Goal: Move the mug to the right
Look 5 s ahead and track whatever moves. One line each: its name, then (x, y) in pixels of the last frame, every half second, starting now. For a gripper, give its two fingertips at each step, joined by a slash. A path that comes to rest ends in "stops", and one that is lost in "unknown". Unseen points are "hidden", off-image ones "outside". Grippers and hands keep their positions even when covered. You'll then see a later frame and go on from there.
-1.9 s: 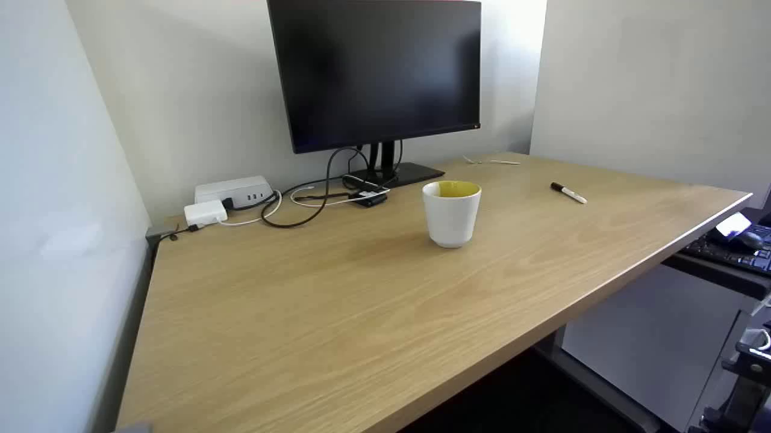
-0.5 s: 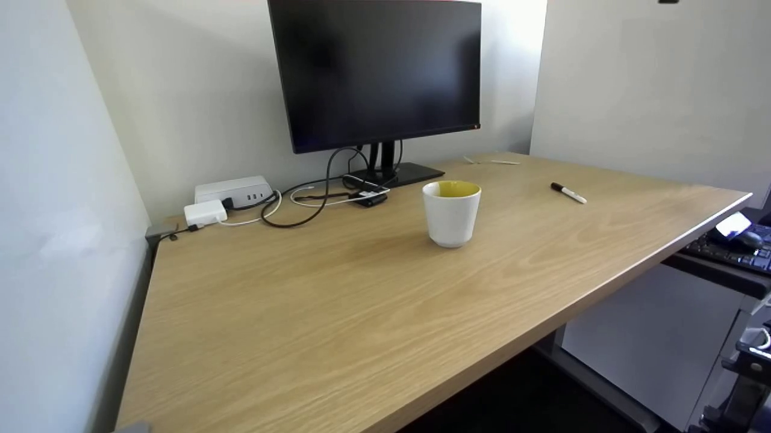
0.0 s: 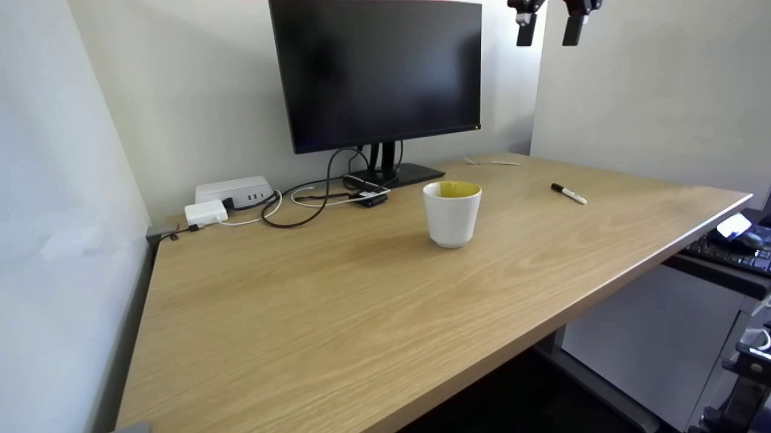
white and yellow mug: (452, 213) (452, 213) (452, 213) (452, 213) (452, 213) (452, 213) (452, 213) (452, 213) (450, 210) (448, 208) (464, 159)
gripper: (564, 42)/(524, 43) (529, 82)/(493, 91) (500, 119)/(467, 133) (489, 145)/(461, 160) (475, 155)/(460, 171) (465, 162)/(463, 176) (468, 173)/(470, 186) (455, 190)/(455, 205) (449, 199)/(449, 207) (450, 194)/(450, 196) (465, 150)/(463, 152)

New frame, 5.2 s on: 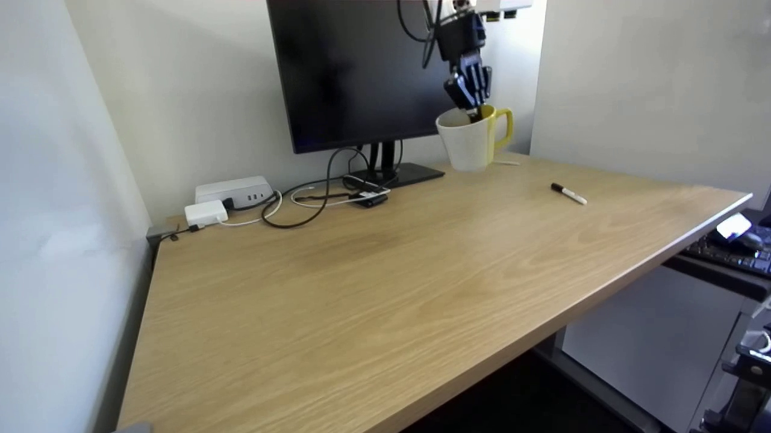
white and yellow mug: (471, 138) (495, 115) (507, 117) (501, 146) (497, 168) (496, 173) (500, 178) stops
gripper: (480, 126)/(478, 127) (510, 104)/(507, 105) (525, 108)/(521, 108) (519, 140)/(514, 141) (514, 164)/(509, 164) (515, 167)/(510, 167) (519, 174)/(515, 174) (520, 175)/(514, 175) (528, 172)/(501, 170) (528, 138)/(489, 133) (556, 66)/(514, 64)

